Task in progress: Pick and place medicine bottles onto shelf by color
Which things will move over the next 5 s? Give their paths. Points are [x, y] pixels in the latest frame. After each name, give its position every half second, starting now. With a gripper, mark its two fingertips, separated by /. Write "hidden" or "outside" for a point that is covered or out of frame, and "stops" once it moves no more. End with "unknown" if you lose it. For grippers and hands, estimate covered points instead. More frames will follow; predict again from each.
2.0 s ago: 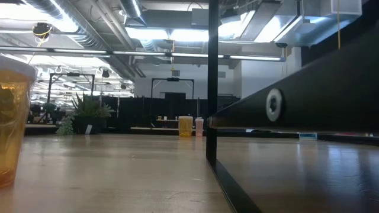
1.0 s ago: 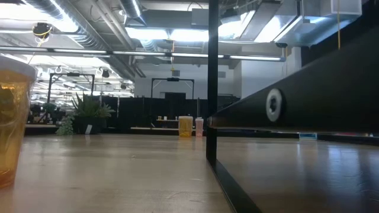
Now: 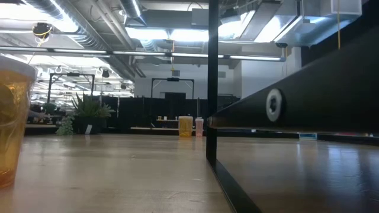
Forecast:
robot's left gripper: outside outside outside outside outside outside [44, 9]/outside [52, 39]/outside [62, 38]/outside [54, 88]/outside [54, 109]/outside
robot's right gripper: outside outside outside/[284, 3] [297, 16]/[299, 21] [301, 16]/[301, 24] [295, 7]/[291, 18] outside/[280, 11] stops

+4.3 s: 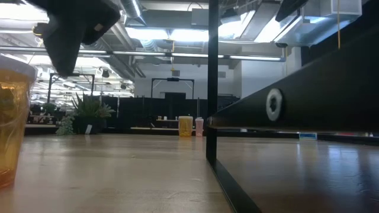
amber pill bottle with white cap: [9, 120] [12, 120] [14, 120] [16, 120] [16, 121] [19, 121] [22, 121] [27, 121] [31, 118] [35, 115] [39, 112]
robot's left gripper: [56, 72]/outside [55, 98]/outside [60, 110]/outside [64, 111]/outside [62, 110]/outside [73, 108]/outside [55, 122]/outside [46, 121]/outside [46, 121]/outside [45, 120]/outside [55, 113]/[7, 105]

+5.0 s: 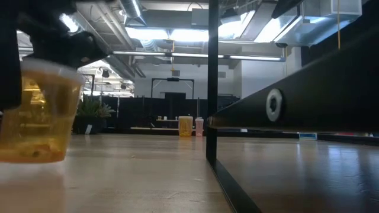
amber pill bottle with white cap: [39, 112] [90, 91] [141, 71] [192, 50] [209, 62] [215, 84] [214, 113] [212, 126] [210, 128] stops
robot's left gripper: [55, 113]/[7, 105] [89, 84]/[69, 72] [143, 72]/[143, 63] [191, 52]/[194, 46] [210, 55]/[213, 50] [214, 96]/[218, 94] [211, 123]/[214, 123] [210, 124]/[213, 124] [208, 125]/[211, 125] [207, 125]/[210, 125] [204, 126]/[209, 125]

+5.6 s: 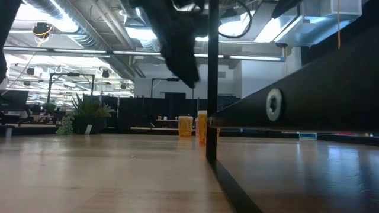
robot's left gripper: [193, 87]/[197, 81] [162, 44]/[164, 34] [137, 26]/[135, 16] [125, 11]/[125, 7] [116, 6]/[118, 9] [113, 9]/[116, 12] [137, 9]/[134, 5] [139, 20]/[136, 17] stops
robot's right gripper: outside/[275, 7] outside/[275, 7] outside/[269, 2] outside [248, 22]/[237, 28] [221, 78]/[213, 80] [213, 99]/[208, 99] [211, 97]/[206, 100] [212, 95]/[208, 101] [211, 103]/[208, 108] [212, 102]/[208, 108]

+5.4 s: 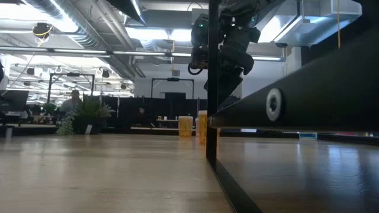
robot's left gripper: [139, 20]/[137, 18] [139, 21]/[137, 19] [141, 28]/[137, 22] stops
robot's right gripper: [213, 102]/[208, 108] [214, 103]/[210, 109] [214, 103]/[210, 109] [212, 102]/[208, 108] [208, 101]/[204, 106] [208, 102]/[204, 107] [210, 104]/[204, 107] [207, 99]/[203, 104] [207, 107]/[204, 110] [205, 109]/[202, 111] [204, 117]/[202, 117]

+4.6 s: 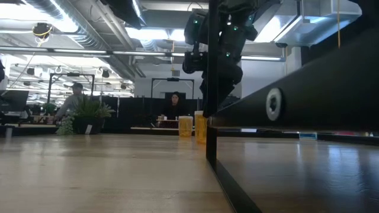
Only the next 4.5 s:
amber pill bottle with white cap: [205, 127] [205, 127] [206, 127] [214, 120] [242, 86] [286, 52] [345, 27] [374, 13] hidden hidden
robot's left gripper: [140, 29]/[138, 22] [141, 28]/[138, 22] [141, 28]/[138, 22] [141, 28]/[138, 22] [142, 27]/[140, 16] [142, 21]/[136, 7] [154, 4]/outside outside outside outside
robot's right gripper: [205, 111]/[202, 112] [203, 116]/[201, 117] [202, 116]/[201, 117] [208, 109]/[205, 110] [243, 72]/[237, 78] [283, 32]/[277, 43] [359, 1]/[346, 17] outside outside outside

